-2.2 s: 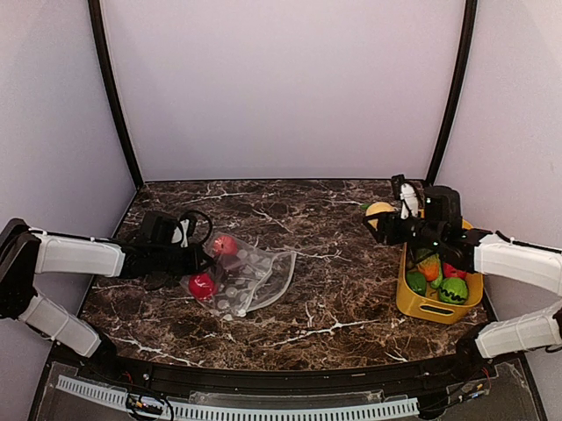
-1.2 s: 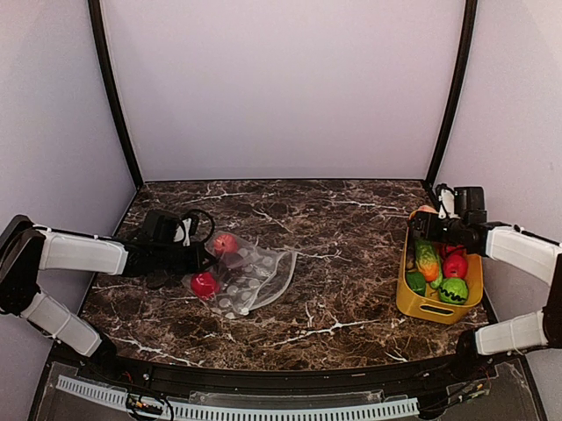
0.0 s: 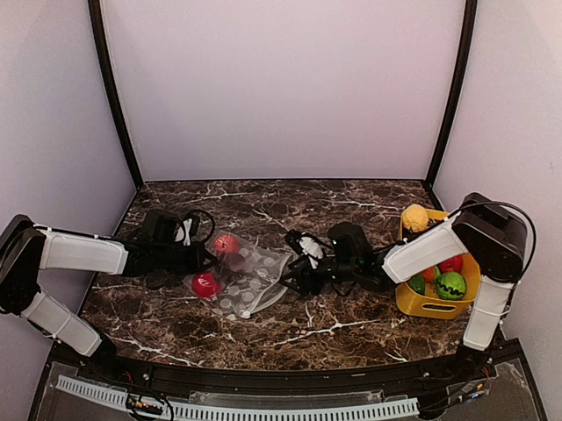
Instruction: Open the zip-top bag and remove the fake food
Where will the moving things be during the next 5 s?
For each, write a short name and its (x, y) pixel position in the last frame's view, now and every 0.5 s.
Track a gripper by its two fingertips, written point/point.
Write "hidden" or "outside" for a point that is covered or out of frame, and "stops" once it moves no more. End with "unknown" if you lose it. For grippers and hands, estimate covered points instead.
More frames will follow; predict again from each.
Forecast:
yellow toy fruit: (415, 218) hidden hidden hidden hidden (415, 218) (415, 218) hidden (419, 218) (429, 221) hidden
dark maroon toy fruit: (232, 261) (234, 263) (237, 265) (244, 267) (251, 269) (272, 273) (315, 257) (389, 214) (428, 225) (442, 241) (445, 255)
robot's left gripper: (216, 261)/(217, 261) (219, 261)/(219, 261) (225, 266)/(225, 266) (228, 266)/(229, 266) (225, 262)/(225, 262) stops
robot's right gripper: (280, 281)/(289, 268) (261, 278)/(270, 265) (242, 276)/(252, 253) (233, 274)/(241, 252) (246, 276)/(253, 258) (266, 276)/(273, 257) (307, 264)/(317, 248) (387, 206)/(405, 203) (426, 216)/(445, 220) (434, 221)/(461, 229) (406, 218)/(430, 218)

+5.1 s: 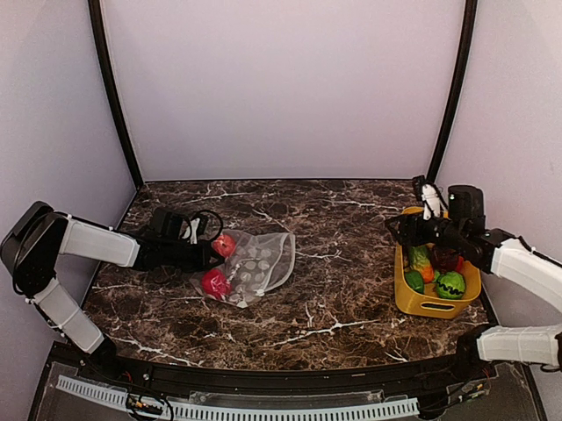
pinkish-red toy pomegranate: (223, 246) (224, 246) (228, 246) (232, 252) (240, 260) (236, 259) (231, 252) (231, 249) (234, 252) (237, 259) (235, 261)
robot's left gripper: (223, 260)/(223, 260) (224, 261)/(224, 261) (226, 261)/(226, 260) (228, 257)/(228, 257) (227, 256)/(227, 256) (227, 255)/(227, 255) (231, 257)/(231, 257) (224, 256)/(224, 255) (221, 243)/(221, 243) stops
robot's right gripper: (386, 223)/(408, 218) (308, 259)/(321, 245) (266, 264)/(274, 251) (244, 284)/(251, 263) (241, 289)/(252, 264) (236, 271)/(252, 245) (230, 271)/(242, 247) (232, 273)/(243, 252) (238, 281)/(250, 257) (243, 280)/(257, 255) (232, 268)/(248, 242)

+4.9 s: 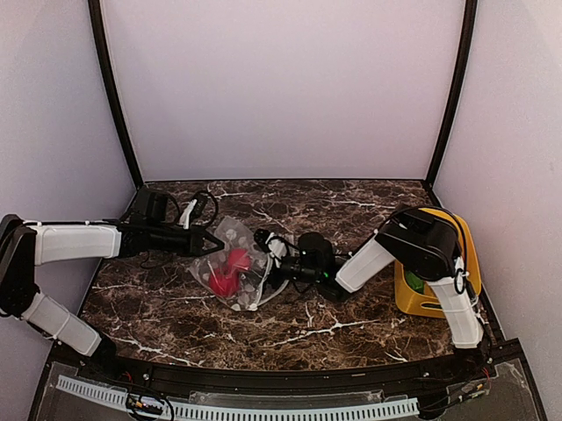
pinkish-red toy pomegranate: (238, 261) (228, 262) (227, 262) (235, 266) (247, 264) (268, 272) (301, 266) (365, 227) (416, 219) (414, 228) hidden
red toy apple: (224, 282) (216, 284) (216, 284) (225, 292) (231, 291) (234, 287) (233, 282) stops
robot's right gripper: (239, 274)/(254, 248) (227, 270)/(240, 249) (231, 272)/(238, 259) (244, 274)/(248, 266) (256, 272)/(261, 265) (282, 294)/(286, 287) (306, 281)/(311, 274) (374, 231)/(381, 229) (422, 225)/(431, 227) (410, 226)/(432, 228) (349, 251)/(362, 241)

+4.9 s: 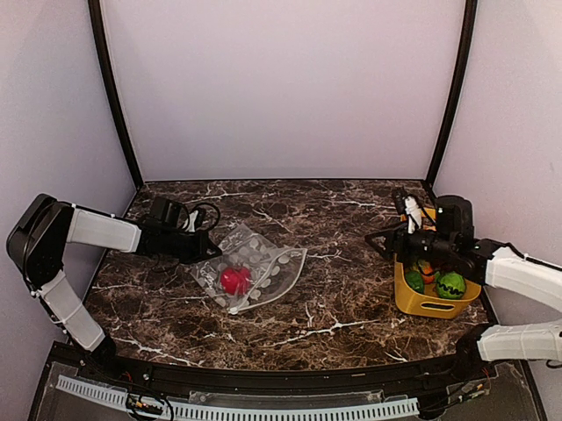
clear dotted zip-top bag: (247, 269) (245, 270) (242, 271) (238, 276) (238, 278) (236, 276) (235, 273) (242, 268) (245, 265) (245, 265) (239, 260)
red toy apple: (234, 281) (235, 281) (235, 281) (234, 283) (239, 282) (254, 282) (269, 280) (334, 236) (399, 234) (418, 262) (417, 262)
robot's left gripper: (220, 253)/(220, 252) (220, 252)/(221, 252) (220, 252)/(220, 252) (221, 268)/(222, 268) (234, 276)/(234, 276) (233, 271)/(233, 271) (221, 264)/(222, 264) (220, 261)/(221, 261) (222, 257)/(222, 256) stops
robot's right gripper: (367, 238)/(381, 231) (296, 272)/(305, 259) (270, 287)/(276, 273) (245, 293)/(253, 271) (232, 291)/(241, 268) (239, 292)/(248, 272) (256, 290)/(265, 268) (311, 236)/(326, 221) (388, 226)/(408, 226) (408, 250)/(430, 255) (404, 251)/(434, 258)

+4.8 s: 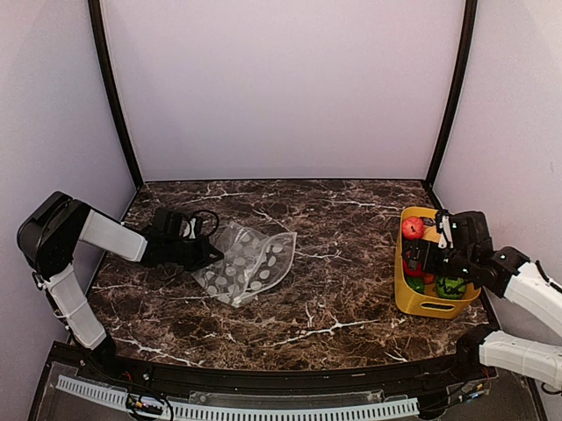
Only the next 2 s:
clear dotted zip-top bag: (243, 263) (230, 253) (224, 247) stops
robot's left gripper: (222, 256)/(222, 256) (206, 246)/(207, 246) (195, 235)/(198, 233) (174, 222)/(199, 214) (161, 195)/(191, 194)
robot's right gripper: (405, 251)/(435, 258) (395, 235)/(425, 238) (354, 209)/(380, 208) (316, 225)/(338, 219) (312, 215)/(333, 206)

